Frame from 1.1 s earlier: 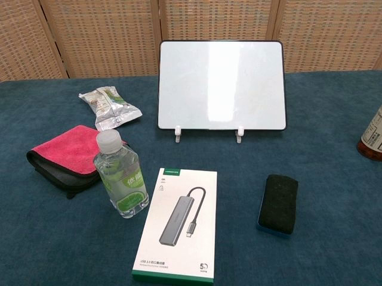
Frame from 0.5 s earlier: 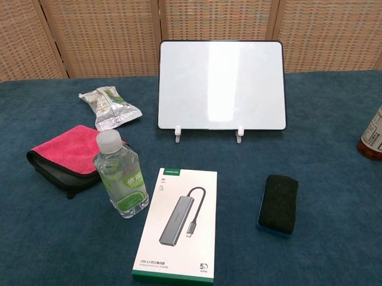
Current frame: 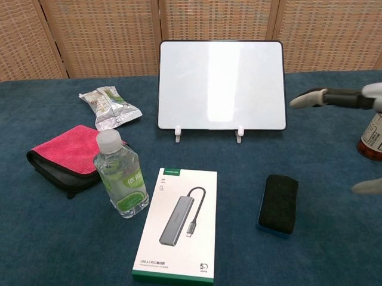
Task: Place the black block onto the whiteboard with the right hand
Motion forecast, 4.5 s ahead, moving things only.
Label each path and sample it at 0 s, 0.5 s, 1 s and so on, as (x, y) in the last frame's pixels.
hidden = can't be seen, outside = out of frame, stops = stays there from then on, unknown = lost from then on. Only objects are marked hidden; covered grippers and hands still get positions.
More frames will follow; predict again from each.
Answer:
black eraser block: (278, 206) (278, 206) (278, 206) (279, 206) (283, 152) (276, 49) (249, 60) (252, 81) (248, 96) (248, 96)

